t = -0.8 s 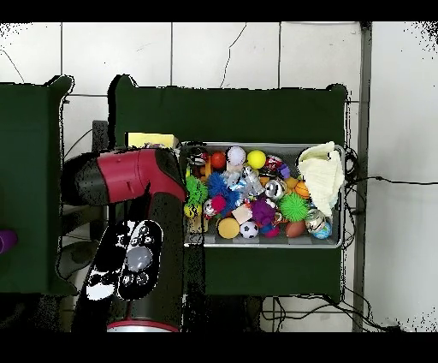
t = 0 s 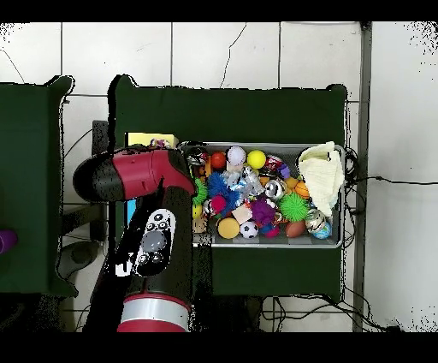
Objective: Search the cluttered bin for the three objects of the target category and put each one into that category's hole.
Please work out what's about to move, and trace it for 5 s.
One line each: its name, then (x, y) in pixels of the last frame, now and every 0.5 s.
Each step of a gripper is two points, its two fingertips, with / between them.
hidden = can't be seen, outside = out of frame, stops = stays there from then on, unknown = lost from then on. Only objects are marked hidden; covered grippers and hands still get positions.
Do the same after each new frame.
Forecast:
gripper: (158, 146)/(158, 146) (158, 145)/(158, 145) (158, 146)/(158, 146) (158, 146)/(158, 146) (158, 147)/(158, 147) (158, 148)/(158, 148) (158, 148)/(158, 148) (158, 149)/(158, 149) (158, 155)/(158, 155) (157, 158)/(157, 158) (156, 159)/(156, 159)

